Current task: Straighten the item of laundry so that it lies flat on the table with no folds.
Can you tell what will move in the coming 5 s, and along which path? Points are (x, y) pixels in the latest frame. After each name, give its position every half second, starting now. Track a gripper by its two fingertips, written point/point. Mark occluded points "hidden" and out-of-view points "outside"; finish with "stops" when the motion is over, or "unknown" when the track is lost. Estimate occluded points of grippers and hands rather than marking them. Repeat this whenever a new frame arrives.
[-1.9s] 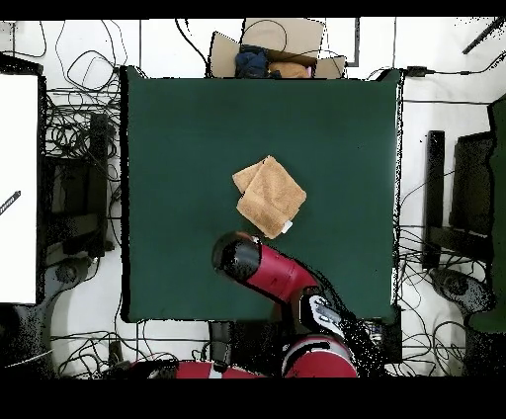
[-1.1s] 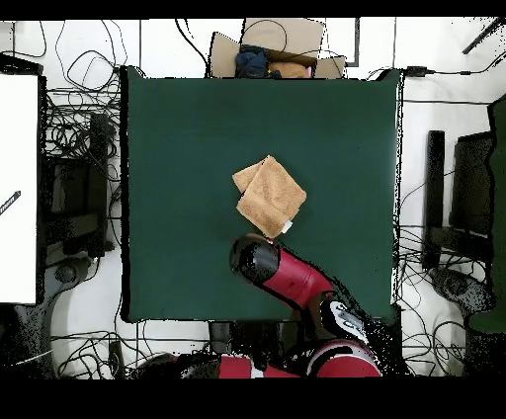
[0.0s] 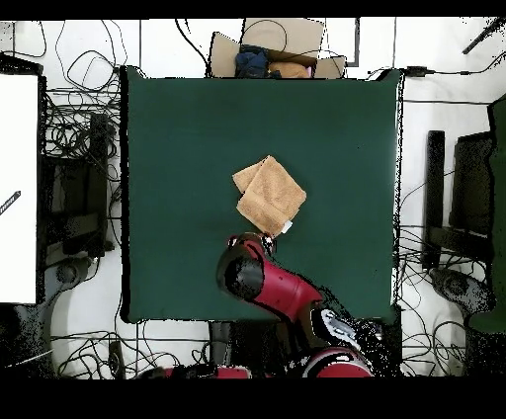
gripper: (246, 234)/(261, 232) (228, 239)/(242, 238) (220, 251)/(234, 251) (219, 253)/(233, 253) (219, 253)/(233, 253) (218, 252)/(232, 252) (212, 250)/(226, 250) (219, 245)/(233, 246) (236, 244)/(249, 245) (239, 242)/(253, 243) (239, 242)/(253, 241)

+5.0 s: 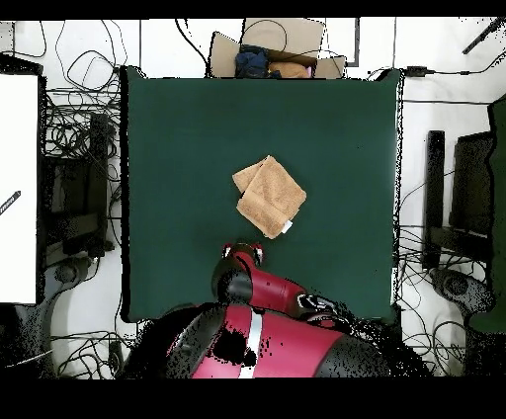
tan folded towel: (270, 196) (270, 196) (270, 196) (270, 196) (270, 196) (270, 196) (270, 196) (270, 196) (273, 190) stops
gripper: (239, 242)/(253, 241) (239, 241)/(252, 241) (239, 241)/(252, 240) (239, 241)/(252, 239) (239, 241)/(253, 239) (240, 241)/(253, 238) (240, 240)/(254, 238) (241, 239)/(255, 237) (246, 225)/(260, 223) (250, 214)/(265, 213) (253, 206)/(268, 204)

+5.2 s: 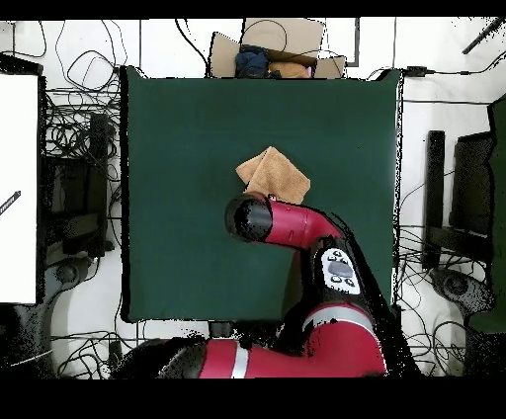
gripper: (251, 201)/(266, 199) (246, 195)/(260, 193) (251, 197)/(266, 195) (254, 202)/(269, 201) (255, 202)/(269, 201) (255, 202)/(269, 201) (255, 202)/(269, 201) (255, 202)/(270, 201) (247, 205)/(262, 204) (232, 200)/(248, 199) (227, 201)/(243, 200)

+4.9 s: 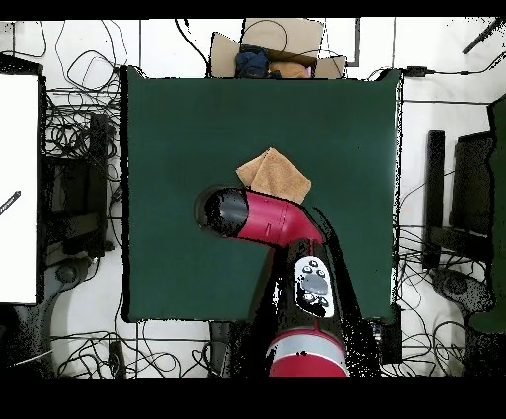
gripper: (227, 200)/(243, 198) (227, 202)/(243, 201) (222, 208)/(238, 206) (223, 206)/(238, 204) (230, 207)/(245, 205) (244, 215)/(259, 212) (258, 225)/(271, 221) (266, 229)/(280, 226) (284, 224)/(298, 222) stops

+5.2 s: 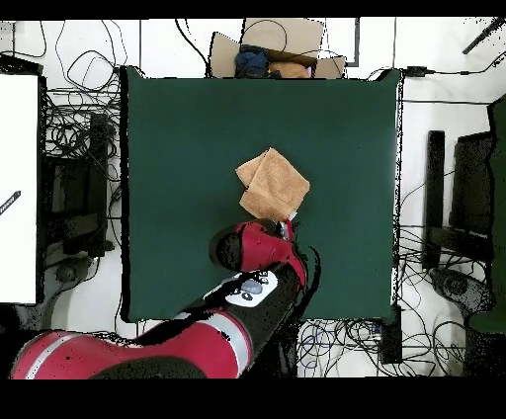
gripper: (282, 225)/(295, 223) (277, 226)/(291, 224) (266, 226)/(279, 224) (260, 228)/(273, 226) (261, 235)/(273, 233) (264, 235)/(277, 233) (271, 233)/(284, 232) (280, 231)/(292, 230) (284, 229)/(297, 229) (283, 229)/(296, 229) (275, 227)/(289, 227)

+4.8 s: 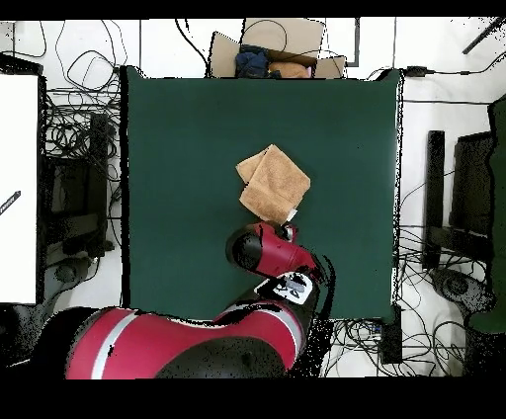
tan folded towel: (274, 185) (274, 183) (277, 179) (281, 177) (282, 178) (282, 179) (280, 182) stops
gripper: (279, 228)/(293, 228) (273, 226)/(287, 225) (282, 223)/(296, 222) (293, 220)/(308, 218) (304, 218)/(319, 217) (312, 216)/(327, 215) (309, 208)/(323, 206) (303, 205)/(318, 204) (298, 214)/(313, 213) (289, 214)/(303, 214) (281, 214)/(296, 213)

